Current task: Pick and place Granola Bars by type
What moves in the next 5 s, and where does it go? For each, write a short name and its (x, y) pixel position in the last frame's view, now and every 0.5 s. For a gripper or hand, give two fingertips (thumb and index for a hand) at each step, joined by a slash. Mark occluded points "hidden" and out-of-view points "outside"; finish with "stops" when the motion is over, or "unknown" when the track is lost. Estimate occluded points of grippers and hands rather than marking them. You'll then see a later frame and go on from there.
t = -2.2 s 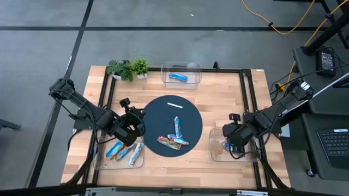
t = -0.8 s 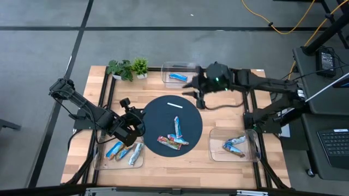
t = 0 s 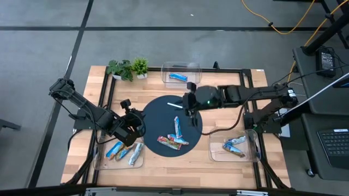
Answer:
blue and white granola bar: (178, 127) (178, 127) (178, 127) (178, 127) (178, 127) (178, 127) (178, 127) (178, 127) (180, 128) (184, 128) (189, 126)
robot's right gripper: (175, 109)/(175, 103) (184, 110)/(187, 106) (184, 114)/(186, 110) (178, 119)/(181, 116) (178, 114)/(180, 111) (174, 120)/(176, 117) (174, 124)/(179, 118) (174, 124)/(178, 119) (176, 122)/(177, 121) (184, 122)/(184, 122) (183, 125)/(183, 124)

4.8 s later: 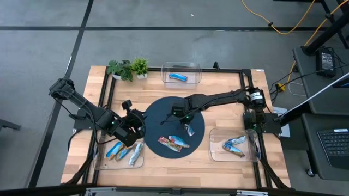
blue and white granola bar: (187, 126) (192, 126) (194, 120) (195, 112) (195, 93) (195, 75) (195, 61) (193, 64) (192, 65) (191, 63) (190, 61)
robot's right gripper: (183, 122)/(183, 121) (184, 124)/(184, 124) (192, 111)/(192, 110) (190, 104)/(190, 104) (193, 75)/(193, 75) (197, 64)/(197, 64) (191, 48)/(191, 48) (188, 53)/(188, 53) (185, 63)/(185, 63) (185, 62)/(186, 62) (184, 56)/(184, 56)

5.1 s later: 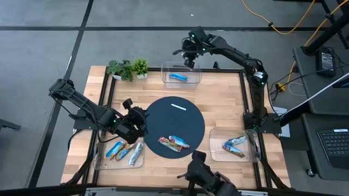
blue and white granola bar: (190, 61) (191, 66) (191, 73) (191, 75) stops
robot's right gripper: (184, 56)/(184, 56) (186, 65)/(186, 64) (187, 72)/(187, 71) (186, 73)/(187, 73) (186, 73)/(186, 73) (186, 74)/(187, 73) (187, 73)/(188, 70) (187, 73)/(188, 69) (185, 69)/(185, 69) (186, 68)/(186, 68) (191, 66)/(191, 66)

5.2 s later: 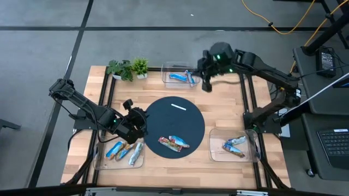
robot's left gripper: (148, 112)/(149, 115) (148, 113)/(149, 116) (148, 113)/(149, 116) (148, 113)/(149, 116) (148, 115)/(149, 118) (148, 115)/(149, 118) (147, 116)/(148, 119) (146, 119)/(147, 122) stops
robot's right gripper: (191, 75)/(191, 75) (197, 108)/(197, 108) (192, 125)/(192, 125) (185, 128)/(185, 128) (189, 124)/(189, 124) (191, 128)/(191, 123) (188, 135)/(188, 130) (186, 144)/(186, 139) (186, 148)/(187, 141) (187, 149)/(188, 141) (186, 147)/(186, 145)

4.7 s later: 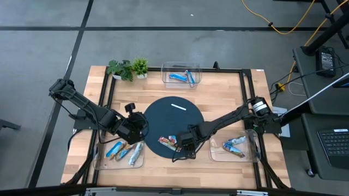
blue granola bar with red end: (179, 142) (179, 142) (186, 122) (193, 101) (200, 81) (194, 75) (189, 68) (183, 62) (180, 63) (178, 72) (178, 76)
human hand: outside outside outside outside outside outside outside (216, 193)/(224, 185) (207, 190)/(215, 182) (198, 191)/(207, 183) (198, 191)/(206, 183)
robot's right gripper: (186, 148)/(187, 142) (187, 145)/(187, 144) (185, 135)/(185, 134) (194, 113)/(194, 112) (208, 88)/(208, 88) (205, 68)/(205, 67) (199, 59)/(199, 58) (188, 65)/(188, 64) (183, 67)/(183, 66) (181, 74)/(181, 74) (183, 81)/(183, 80)

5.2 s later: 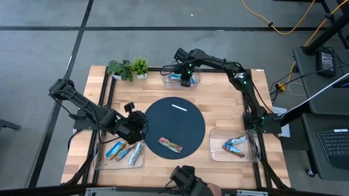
robot's left gripper: (146, 118)/(147, 120) (146, 117)/(147, 120) (146, 117)/(147, 120) (147, 118)/(148, 120) (152, 122)/(153, 125) (160, 127)/(159, 135) (164, 134)/(161, 142) (165, 137)/(162, 145) (165, 136)/(162, 144) (163, 139)/(162, 142) (163, 130)/(163, 130)
robot's right gripper: (182, 81)/(182, 80) (182, 81)/(183, 80) (182, 81)/(183, 80) (183, 75)/(184, 73) (188, 66)/(188, 64) (198, 81)/(198, 79) (198, 102)/(199, 100) (196, 109)/(196, 103) stops

